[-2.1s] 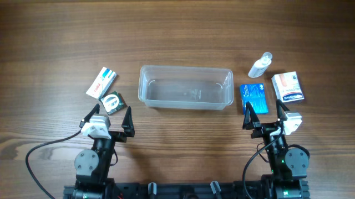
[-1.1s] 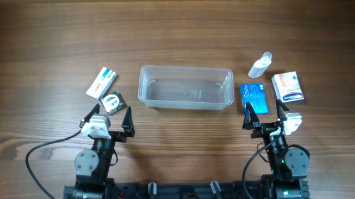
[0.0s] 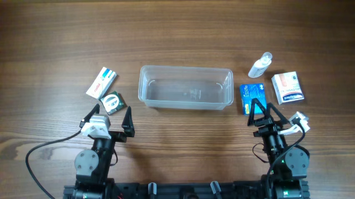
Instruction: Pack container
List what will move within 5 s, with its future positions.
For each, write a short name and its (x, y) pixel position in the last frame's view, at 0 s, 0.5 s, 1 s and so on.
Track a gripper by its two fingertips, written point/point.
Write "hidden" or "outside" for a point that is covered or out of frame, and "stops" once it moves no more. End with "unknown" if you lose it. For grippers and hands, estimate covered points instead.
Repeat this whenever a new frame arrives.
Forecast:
robot's right gripper: (255, 99)/(268, 104) (261, 89)/(285, 97) (255, 79)/(285, 85) (247, 90)/(274, 88) (243, 101)/(266, 98) (241, 103)/(265, 99) (242, 103)/(267, 99) (242, 103)/(267, 99) (243, 99)/(269, 96) (241, 103)/(266, 101) (249, 101)/(268, 101)

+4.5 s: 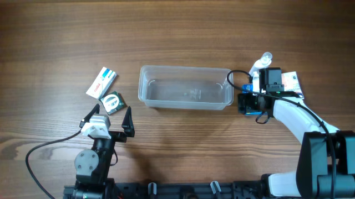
blue box: (256, 99) (260, 99) (224, 69) (159, 79) (162, 81) (163, 82) (162, 89) (162, 90) stops
robot's right gripper: (241, 103)/(266, 101) (249, 101)/(268, 101) (212, 71)/(231, 71) (150, 81)/(168, 78) (154, 85)/(172, 83) (153, 84)/(171, 84) (152, 86)/(172, 85) (172, 90)/(172, 90) (161, 85)/(161, 84) (157, 87)/(157, 87) (174, 82)/(174, 82)

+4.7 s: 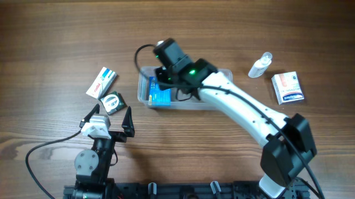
white Hansaplast box: (287, 88) (287, 88) (287, 88) (287, 88) (287, 88) (287, 88) (287, 88) (287, 88) (288, 89) (280, 84) (231, 70)
robot's right gripper: (163, 75)/(164, 75) (175, 87)/(175, 87) (173, 92)/(174, 92) (173, 92)/(173, 92) (179, 88)/(180, 88) (290, 72)/(323, 82) (293, 80)/(324, 81) (277, 89)/(302, 86) (278, 89)/(296, 86) (286, 86)/(302, 90) (200, 62)/(215, 63)

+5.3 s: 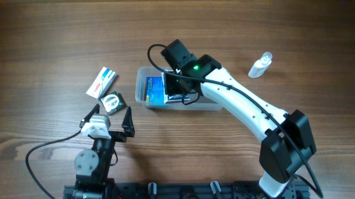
small white bottle: (260, 65) (260, 65) (260, 65) (260, 65) (260, 65) (260, 65) (260, 65) (260, 65) (260, 65) (260, 64) (257, 59)
robot's right gripper: (168, 87)/(182, 86) (170, 88)/(192, 86) (182, 94)/(182, 93) (179, 92)/(179, 92) (200, 87)/(200, 87) (193, 91)/(193, 91) (200, 73)/(200, 73) (257, 47)/(277, 60) (258, 53)/(275, 67) (259, 60)/(265, 65) (252, 54)/(259, 56)

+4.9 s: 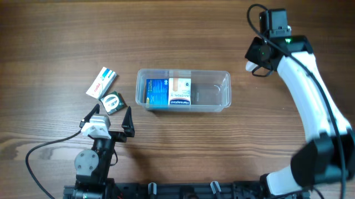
small white bottle: (257, 59) hidden (219, 84) (220, 83) (220, 82) (219, 82) (220, 82) stops
robot's left gripper: (100, 105)/(128, 108) (100, 105)/(128, 108) (100, 105)/(128, 108) (100, 105)/(128, 108) (100, 105)/(128, 108) (100, 105)/(128, 108) (100, 105)/(128, 108) (100, 105)/(128, 108) (100, 105)/(128, 108) (99, 105)/(128, 107) (100, 100)/(129, 99)
robot's right gripper: (255, 54)/(262, 57) (228, 73)/(236, 72) (215, 82)/(222, 81) (216, 78)/(223, 78) (214, 79)/(223, 78) (211, 80)/(225, 78) (216, 80)/(230, 76) (214, 73)/(232, 68) (264, 46)/(294, 55) (294, 49)/(322, 64) (294, 49)/(322, 63)

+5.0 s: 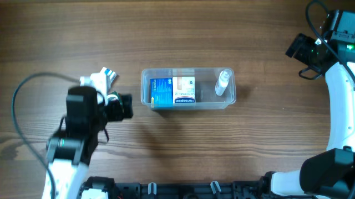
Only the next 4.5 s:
small dark green box with round white label: (113, 103) (113, 103) (113, 103) (113, 103) hidden hidden hidden hidden (206, 96) (206, 96)
robot's left gripper: (100, 100)/(129, 99) (101, 110)/(124, 96) (101, 110)/(123, 98) (109, 107)/(121, 100) (128, 66)/(144, 61) (199, 82)/(214, 82) (199, 91)/(214, 91) (197, 93)/(218, 93) (164, 80)/(184, 77) (77, 72)/(105, 71)

